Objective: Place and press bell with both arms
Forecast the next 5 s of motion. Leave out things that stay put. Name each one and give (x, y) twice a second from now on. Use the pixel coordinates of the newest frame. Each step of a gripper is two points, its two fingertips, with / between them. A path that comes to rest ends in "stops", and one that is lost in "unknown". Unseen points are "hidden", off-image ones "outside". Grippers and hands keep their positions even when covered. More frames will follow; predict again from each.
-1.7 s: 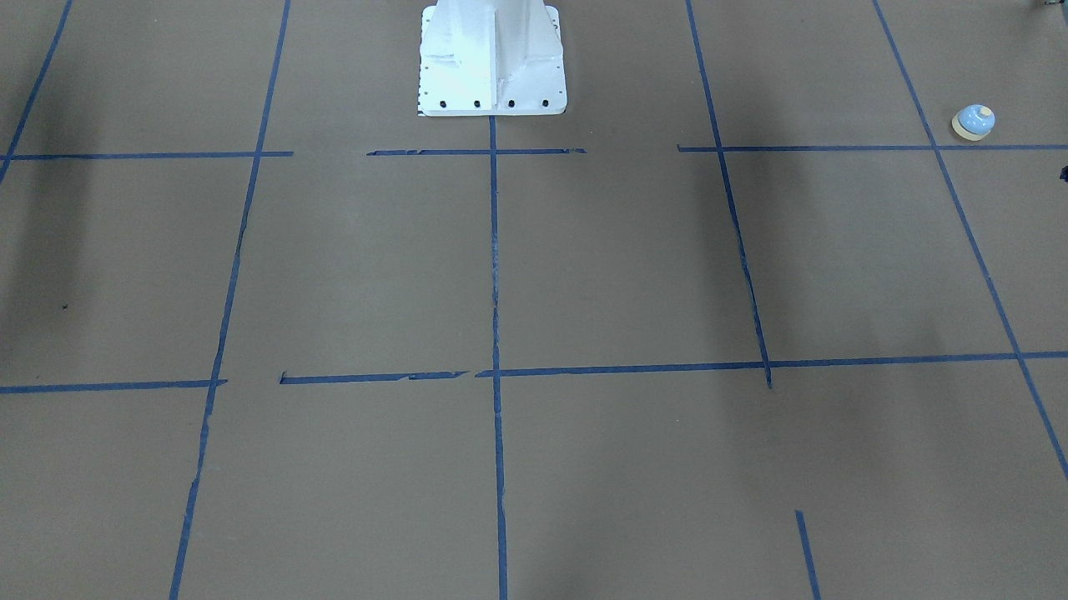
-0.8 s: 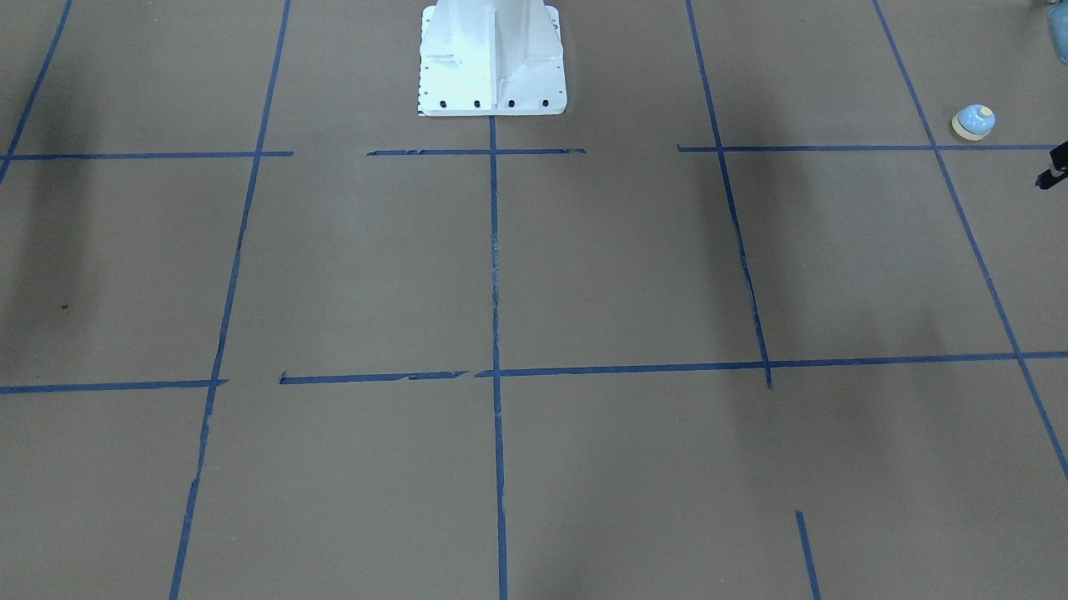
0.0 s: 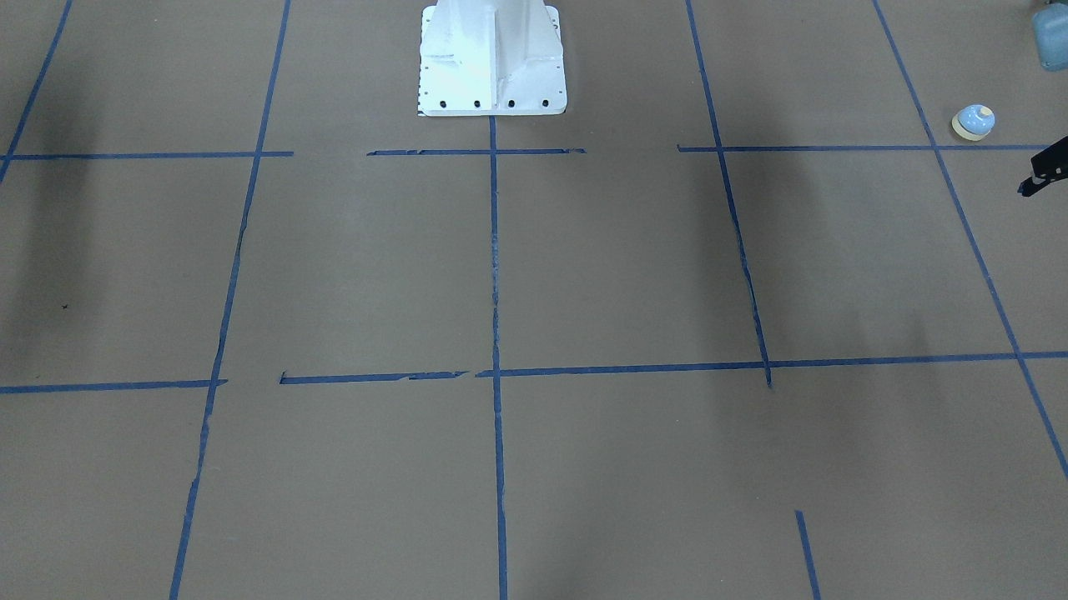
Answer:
small light-blue bell: (973, 122) (973, 122) (973, 122) (973, 122) (973, 122) (973, 122) (973, 122) (971, 123) (969, 124) (934, 135) (837, 164)
robot's left gripper: outside/(1025, 193) outside/(1017, 195) (1047, 191)/(991, 180) (1038, 155)/(986, 147) (1021, 133)/(972, 126) (1011, 135)/(965, 125) (1000, 133)/(955, 122) (999, 130)/(955, 118) (993, 128)/(958, 119) (973, 133)/(943, 125) (916, 156)/(885, 147)

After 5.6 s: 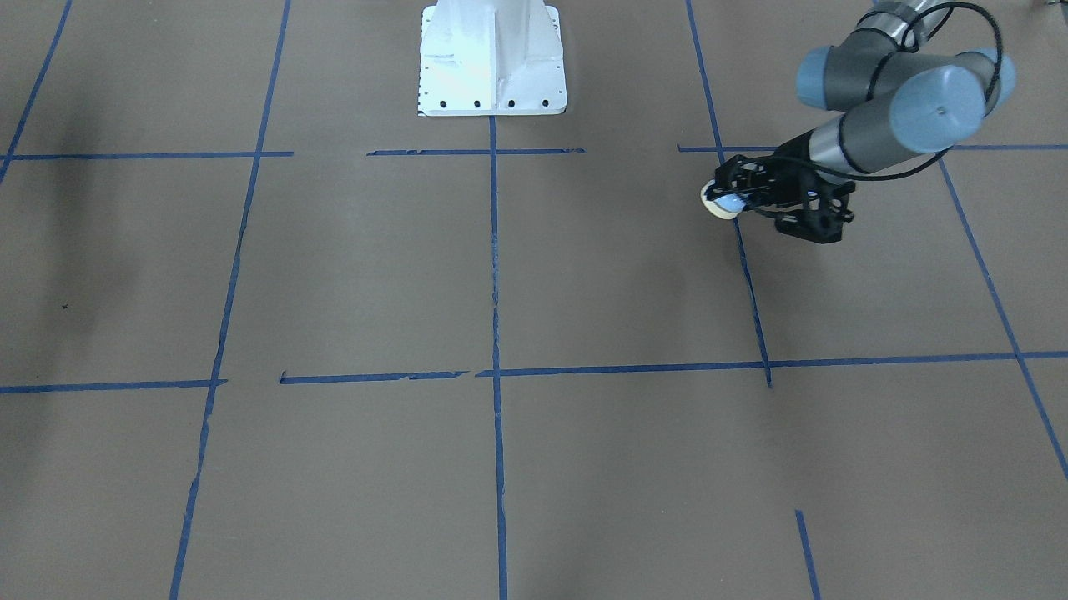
small light-blue bell: (724, 198) (631, 239) (538, 279) (489, 305) (487, 313) stops
robot's left gripper: (742, 204)/(710, 194) (596, 254)/(561, 249) (536, 297)/(496, 297) (512, 296)/(473, 298) (521, 306)/(473, 310) (540, 303)/(479, 305) (623, 265)/(563, 263) (711, 232)/(652, 225) (730, 220)/(671, 212) stops
robot's right gripper: outside outside outside outside outside (17, 214)/outside (205, 238)/(140, 245) (418, 254)/(358, 252) (476, 280)/(446, 274) (480, 296)/(480, 296) (485, 311)/(485, 311)

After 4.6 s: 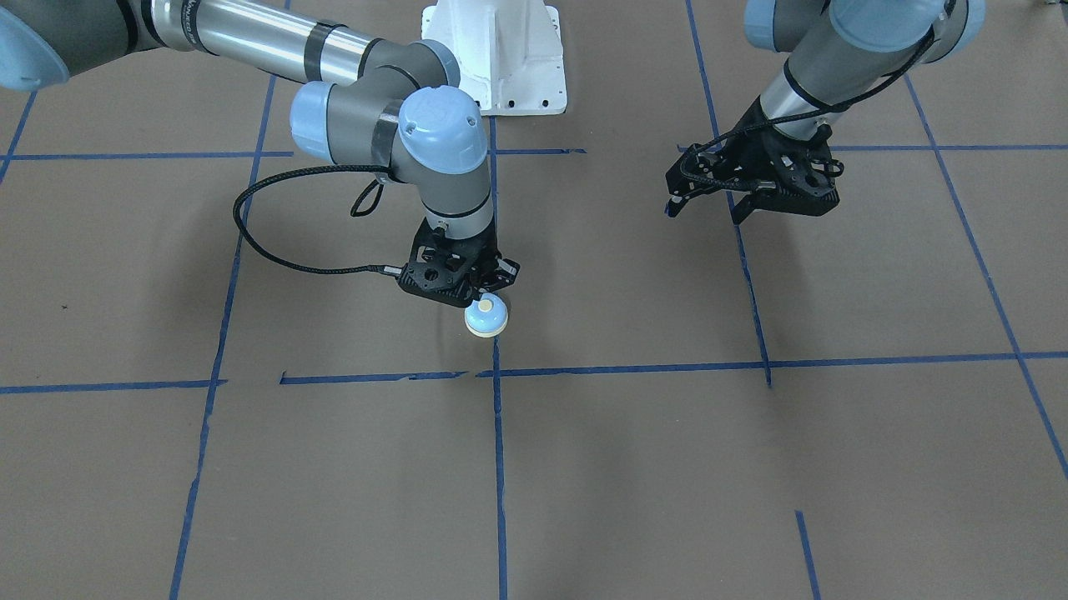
robot's left gripper: (730, 219)/(672, 212) (730, 218)/(671, 211) (730, 218)/(672, 210) (742, 218)/(684, 211) (818, 215)/(759, 202) (952, 212)/(889, 195) outside/(1014, 196) outside outside outside outside/(1061, 180)
robot's right gripper: (481, 300)/(481, 300) (484, 313)/(484, 313) (491, 311)/(491, 311) (446, 295)/(446, 295) (295, 266)/(294, 266) (161, 257)/(120, 257) outside outside outside outside outside

